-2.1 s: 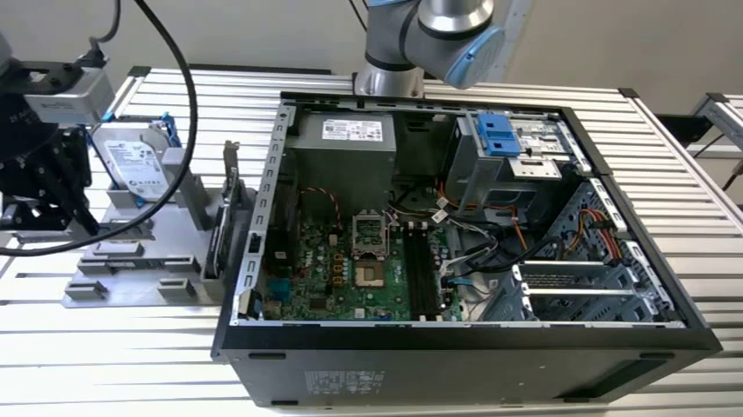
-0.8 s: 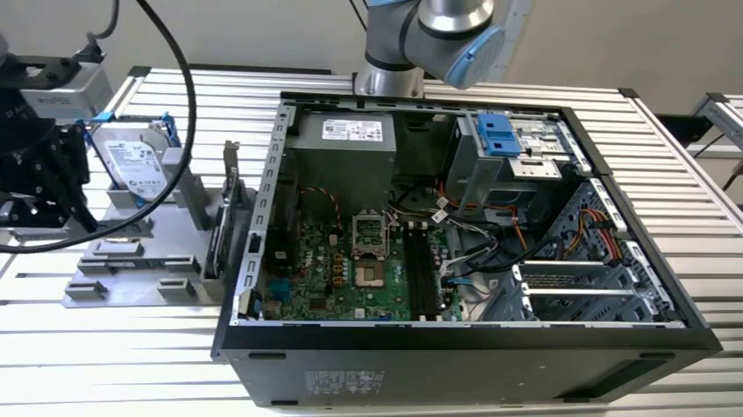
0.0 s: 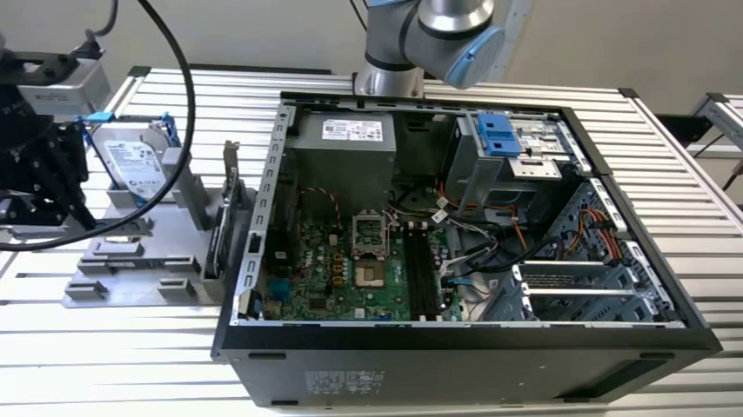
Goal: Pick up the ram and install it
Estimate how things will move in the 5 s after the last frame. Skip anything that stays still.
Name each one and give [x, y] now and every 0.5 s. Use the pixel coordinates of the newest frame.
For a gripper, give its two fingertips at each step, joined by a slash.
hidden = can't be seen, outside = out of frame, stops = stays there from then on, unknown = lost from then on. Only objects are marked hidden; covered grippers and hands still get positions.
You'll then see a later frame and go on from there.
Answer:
RAM stick: [77, 227] [75, 226] [74, 225] [73, 224] [72, 222] [70, 220] [69, 219] stops
gripper: [83, 230]/[83, 230] [83, 229]/[83, 229] [81, 227]/[81, 227] [80, 226]/[80, 226] [79, 224]/[79, 224] [78, 223]/[78, 223] [77, 222]/[77, 222] stops

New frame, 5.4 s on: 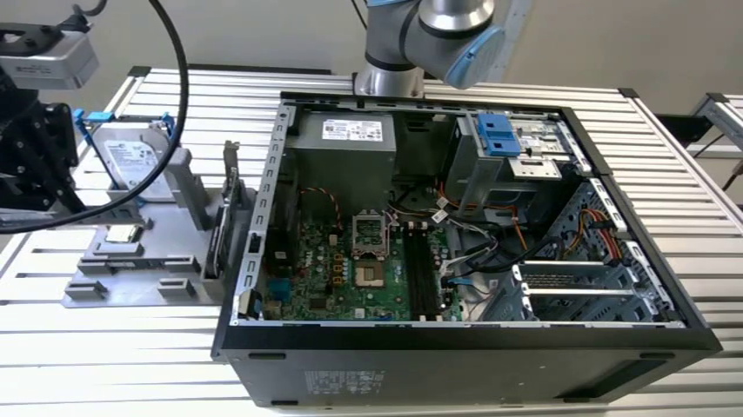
RAM stick: [65, 213] [64, 212] [63, 210] [61, 208] [60, 206] [58, 205] [57, 203] [55, 201] [54, 200] [52, 196] [49, 194]
gripper: [73, 217]/[73, 217] [72, 216]/[72, 216] [71, 214]/[71, 214] [69, 212]/[69, 212] [68, 211]/[68, 211] [67, 210]/[67, 210] [66, 208]/[66, 208] [64, 206]/[64, 206] [62, 203]/[62, 203] [59, 200]/[59, 200] [57, 197]/[57, 197]

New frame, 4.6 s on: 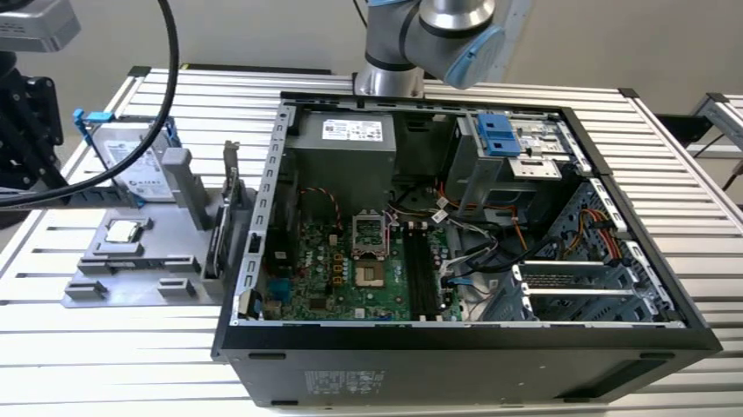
RAM stick: [51, 196] [49, 193] [46, 191] [44, 188] [42, 185] [39, 183] [38, 182] [39, 182] [42, 182] [46, 182] [51, 182]
gripper: [59, 199]/[59, 199] [56, 196]/[56, 196] [54, 193]/[54, 193] [52, 190]/[52, 190] [50, 188]/[50, 188] [48, 185]/[48, 185] [47, 184]/[47, 184] [47, 184]/[47, 184] [51, 184]/[51, 184] [55, 185]/[55, 185] [60, 185]/[60, 185]

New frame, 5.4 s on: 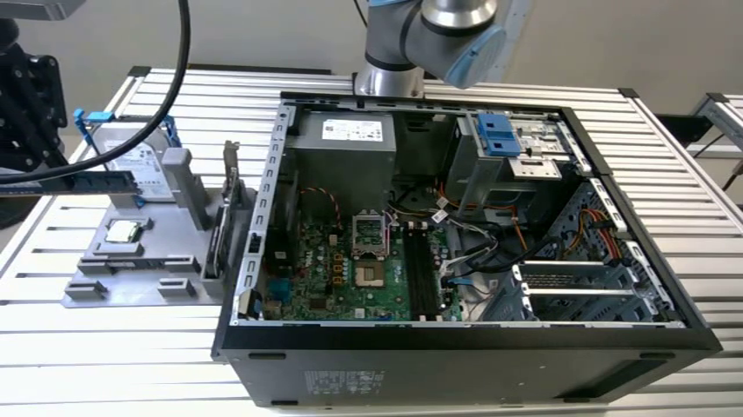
RAM stick: [55, 182] [63, 182] [71, 182] [78, 182] [85, 182] [92, 182] [98, 183] [104, 183] [110, 183] [116, 183] [121, 183]
gripper: [65, 185]/[65, 185] [72, 185]/[72, 185] [78, 185]/[78, 185] [85, 185]/[85, 185] [93, 185]/[93, 185] [100, 185]/[100, 185] [106, 185]/[106, 185] [112, 185]/[112, 185] [118, 185]/[118, 185] [123, 185]/[123, 185] [128, 185]/[128, 185]

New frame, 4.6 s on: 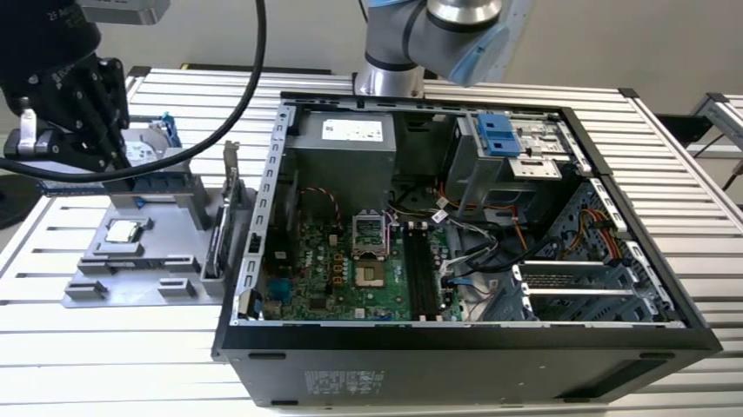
RAM stick: [117, 183] [122, 183] [126, 183] [130, 183] [134, 183] [138, 183] [142, 183] [146, 183] [150, 183] [157, 183] [163, 183]
gripper: [124, 185]/[124, 185] [128, 185]/[128, 185] [132, 185]/[132, 185] [138, 185]/[138, 185] [141, 186]/[141, 186] [146, 186]/[146, 186] [151, 186]/[151, 186] [155, 186]/[155, 186] [158, 186]/[158, 186] [165, 186]/[165, 186] [173, 186]/[173, 186]

